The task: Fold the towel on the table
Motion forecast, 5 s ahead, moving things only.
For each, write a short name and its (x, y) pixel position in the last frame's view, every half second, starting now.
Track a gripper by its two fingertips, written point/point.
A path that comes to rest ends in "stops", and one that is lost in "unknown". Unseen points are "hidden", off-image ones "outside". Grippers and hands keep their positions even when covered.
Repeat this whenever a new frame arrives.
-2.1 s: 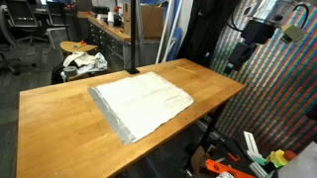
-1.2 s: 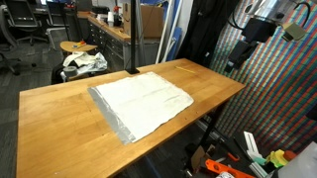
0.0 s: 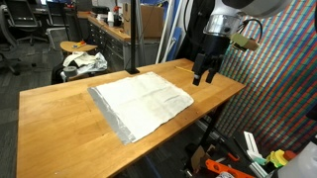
gripper: (208, 82)/(196, 85) (190, 80)/(178, 82) (186, 84)/(173, 86) (189, 88)/(177, 91) (189, 92)/(177, 94) (187, 94)/(175, 97) (187, 96)/(176, 97) (187, 97)/(177, 97) (187, 99)/(177, 98) (184, 101)/(179, 100) (182, 99)/(181, 99)

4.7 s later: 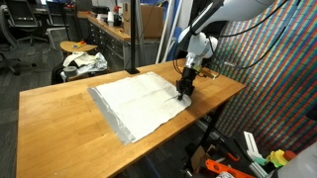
white towel: (143, 103) (142, 103) (142, 102) (141, 103) (140, 103) (138, 104) (137, 105) (135, 106) (132, 108) stops
gripper: (183, 101)/(180, 101) (182, 97)/(181, 97) (181, 94)/(180, 94) (178, 95)/(177, 95) (170, 94)/(169, 94) (164, 94)/(163, 94) (159, 98)/(158, 99) (154, 103)/(152, 104) (143, 107)/(141, 108) (144, 106)/(135, 112) (148, 115)/(129, 128)

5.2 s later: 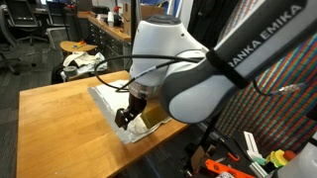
gripper: (145, 116)/(125, 128) (143, 88)/(123, 91) (150, 70)/(132, 68) (151, 75)/(135, 73) (155, 81)/(141, 79) (154, 85)/(140, 83) (155, 88)/(141, 86) (152, 90)/(141, 88) (146, 91)/(143, 91) (145, 87)/(143, 86) (137, 79)/(135, 78)

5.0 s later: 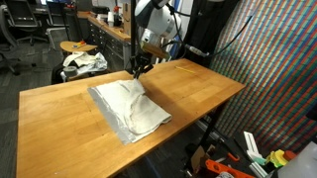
gripper: (137, 79)/(135, 78) (123, 80)/(121, 80) (118, 81)/(116, 81) (117, 82)/(115, 81) (103, 76)/(100, 76) (95, 74)/(93, 74) (98, 81)/(96, 81) (96, 82)/(94, 82) (96, 85)/(94, 85) (96, 85)/(93, 85) (101, 74)/(88, 70)

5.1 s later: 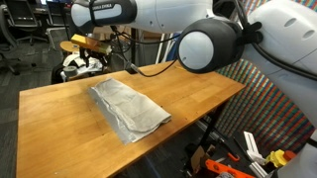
gripper: (103, 71)/(89, 67) (117, 72)/(101, 69) (122, 82)/(105, 81) (118, 89)/(102, 87) (113, 87)/(97, 83) (117, 85)/(102, 81) (122, 84)/(107, 83) (125, 79)/(110, 78) (121, 73)/(106, 70) (130, 74)/(114, 72) (134, 83)/(118, 87)

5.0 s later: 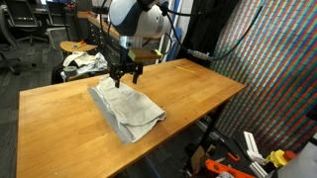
gripper: (134, 83)/(118, 87) (142, 102)/(125, 111) (127, 110)/(103, 117) (128, 100)/(105, 106) (134, 106)/(113, 116) (129, 106)/(107, 115) (130, 108)/(110, 115) (131, 112)/(111, 119) (133, 119)/(119, 125) (131, 123)/(129, 124) (138, 123)/(137, 123)

